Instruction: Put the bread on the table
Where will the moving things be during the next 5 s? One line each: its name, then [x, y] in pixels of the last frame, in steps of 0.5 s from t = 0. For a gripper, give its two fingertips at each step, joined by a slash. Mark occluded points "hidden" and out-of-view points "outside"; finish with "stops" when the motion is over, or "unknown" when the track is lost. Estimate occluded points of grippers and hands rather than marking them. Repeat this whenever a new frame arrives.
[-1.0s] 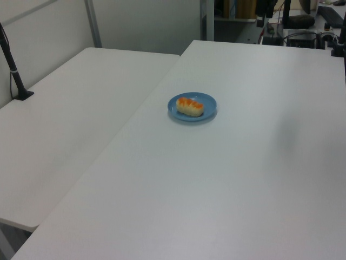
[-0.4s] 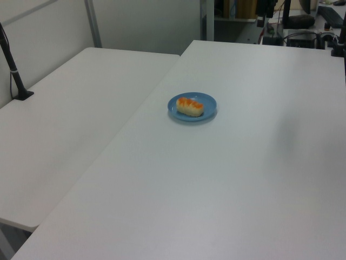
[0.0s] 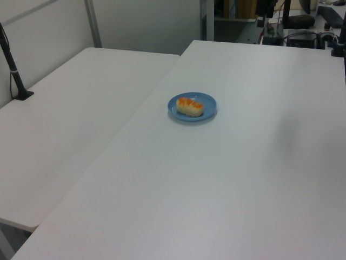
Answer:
bread roll with orange top: [190, 107] [190, 107] [190, 107] [190, 107] [190, 107] [190, 107] [190, 107] [190, 107] [189, 106] [190, 92] [189, 117]
gripper: [270, 18]/[261, 27] [268, 17]/[263, 27] [268, 18]/[263, 27] [267, 22]/[262, 31] [242, 40]/[233, 49] [216, 72]/[203, 79] [209, 89]/[194, 97] [202, 102]/[190, 109] [196, 105]/[193, 107] [196, 89]/[195, 90] [194, 113]/[193, 114]

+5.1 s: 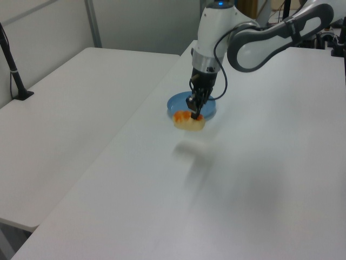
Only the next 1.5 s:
bread roll with orange top: [189, 121] [193, 147] stops
gripper: [195, 117]/[194, 118] [199, 143]/[198, 145] [203, 143]/[199, 147] [221, 103]/[207, 115]

